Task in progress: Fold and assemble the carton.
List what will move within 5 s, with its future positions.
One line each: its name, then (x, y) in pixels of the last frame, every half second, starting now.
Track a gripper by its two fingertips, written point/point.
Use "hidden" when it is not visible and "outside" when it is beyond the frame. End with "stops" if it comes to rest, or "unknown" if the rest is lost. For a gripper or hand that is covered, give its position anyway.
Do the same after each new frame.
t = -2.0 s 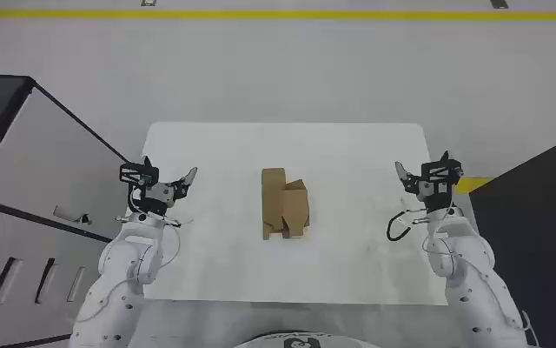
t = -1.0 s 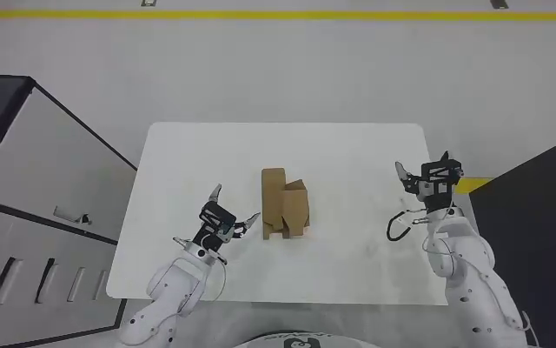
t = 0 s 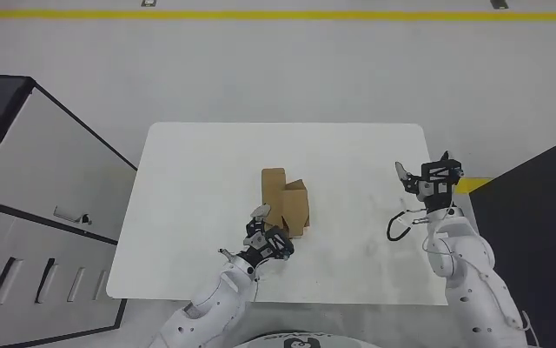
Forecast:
brown cardboard carton: (285, 205) (285, 205) (285, 204) (285, 204) (285, 203) (285, 203) (285, 203) (286, 199) (297, 202) (305, 204) (309, 207)
robot's left gripper: (262, 203)/(291, 240) (266, 207)/(292, 243) (262, 205)/(290, 237) (260, 204)/(287, 235) (269, 209)/(286, 229) (270, 210)/(284, 225) (271, 209)/(285, 224) (275, 213)/(276, 213) (283, 194)/(283, 194) (291, 192)/(291, 192) (296, 192)/(296, 193)
robot's right gripper: (391, 164)/(448, 156) (391, 164)/(448, 156) (391, 164)/(448, 156) (391, 164)/(448, 156) (391, 164)/(448, 156) (391, 164)/(448, 156) (391, 164)/(448, 156) (391, 164)/(448, 156) (391, 164)/(448, 156) (380, 170)/(429, 155) (370, 197)/(399, 170)

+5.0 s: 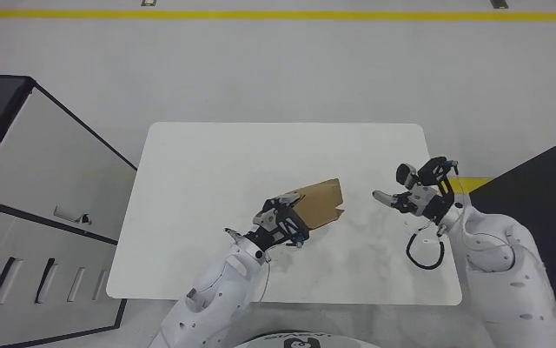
brown cardboard carton: (309, 207) (317, 209) (320, 209) (325, 210) (325, 212) (325, 214) (324, 215) (324, 216) (325, 219) stops
robot's left gripper: (296, 192)/(296, 193) (301, 192)/(301, 193) (302, 193)/(303, 193) (306, 192)/(306, 193) (307, 194)/(307, 195) (304, 194)/(305, 194) (306, 195)/(306, 195) (306, 196)/(307, 196) (308, 200)/(308, 200) stops
robot's right gripper: (370, 197)/(399, 170) (375, 202)/(373, 193) (385, 195)/(367, 197) (389, 192)/(359, 200) (378, 199)/(351, 207) (368, 211)/(346, 218) (353, 215)/(342, 219) (346, 218)/(339, 219) (346, 217)/(339, 216) (344, 220)/(339, 219) (339, 223)/(335, 222)

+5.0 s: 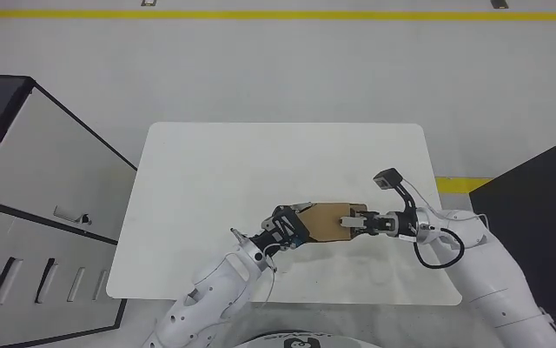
brown cardboard carton: (328, 222) (329, 222) (336, 212) (338, 208) (339, 207) (338, 210) (336, 215) stops
robot's left gripper: (310, 202)/(310, 203) (309, 202)/(310, 203) (281, 178)/(315, 219) (278, 177)/(310, 213) (298, 195)/(299, 195) (312, 201)/(312, 202) (306, 195)/(306, 196) stops
robot's right gripper: (339, 223)/(335, 222) (335, 222)/(335, 222) (345, 213)/(345, 213) (349, 205)/(348, 205) (350, 208)/(350, 208) (349, 211)/(348, 211) (345, 217)/(345, 217) (346, 220)/(346, 220) (347, 219)/(347, 219) (351, 214)/(350, 214) (347, 220)/(347, 220)

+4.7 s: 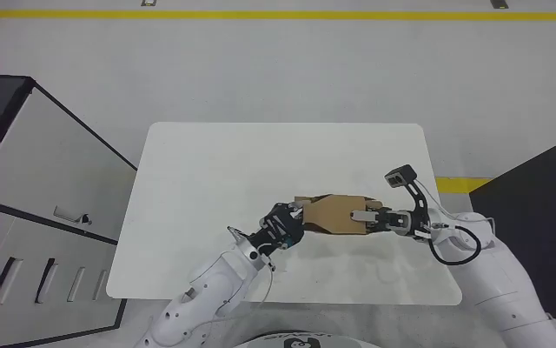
brown cardboard carton: (338, 214) (338, 218) (339, 222) (338, 226) (339, 226) (344, 215) (345, 210) (344, 207) (343, 205) (342, 200) (342, 198)
robot's left gripper: (311, 199)/(311, 199) (310, 193)/(311, 194) (311, 191)/(311, 192) (312, 195)/(312, 195) (312, 195)/(312, 195) (296, 189)/(296, 189) (297, 191)/(298, 192) (308, 199)/(309, 199) (317, 206)/(317, 207) (326, 212)/(326, 212) (334, 216)/(334, 216)
robot's right gripper: (348, 216)/(348, 216) (347, 222)/(346, 223) (346, 226)/(345, 226) (344, 231)/(343, 231) (343, 235)/(342, 235) (354, 216)/(354, 217) (356, 206)/(355, 206) (352, 210)/(351, 210) (352, 204)/(352, 204) stops

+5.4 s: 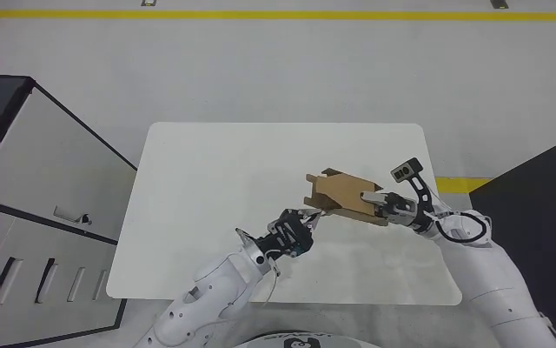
brown cardboard carton: (346, 197) (350, 198) (349, 210) (348, 213) (348, 212) (347, 213) (343, 218) (341, 222) (341, 225) stops
robot's left gripper: (321, 207)/(321, 208) (299, 202)/(300, 203) (316, 202)/(316, 202) (323, 209)/(323, 210) (320, 205)/(320, 206) (319, 203)/(319, 203) (313, 198)/(313, 198) (311, 197)/(311, 197) (312, 202)/(312, 202) (309, 201)/(310, 201) (307, 200)/(307, 200)
robot's right gripper: (358, 197)/(358, 197) (366, 199)/(366, 200) (361, 210)/(361, 211) (355, 210)/(354, 210) (355, 207)/(355, 207) (354, 211)/(354, 211) (351, 224)/(351, 224) (349, 229)/(348, 229) stops

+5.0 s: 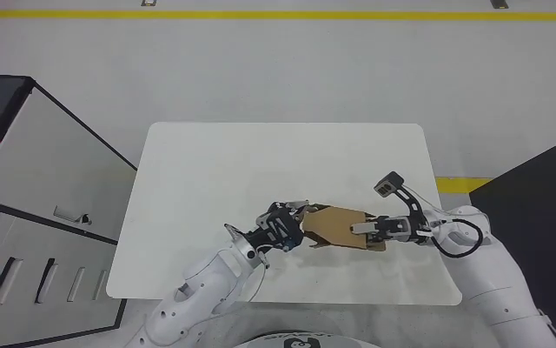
brown cardboard carton: (341, 227) (342, 226) (341, 230) (341, 236) (342, 239) (342, 244) (350, 231) (354, 223) (358, 215) (351, 216) (349, 215)
robot's left gripper: (307, 200)/(307, 200) (314, 205)/(315, 206) (311, 202)/(311, 202) (313, 206)/(313, 207) (314, 209)/(314, 210) (320, 215)/(320, 216) (300, 195)/(301, 196) (289, 191)/(290, 191) (293, 187)/(293, 187) (299, 188)/(300, 188) (310, 196)/(310, 196)
robot's right gripper: (349, 231)/(348, 232) (349, 230)/(349, 230) (347, 237)/(347, 237) (347, 240)/(347, 240) (346, 245)/(346, 245) (344, 251)/(344, 251) (358, 235)/(357, 235) (363, 225)/(362, 225) (371, 216)/(371, 217) (364, 220)/(363, 220) (354, 219)/(354, 219)

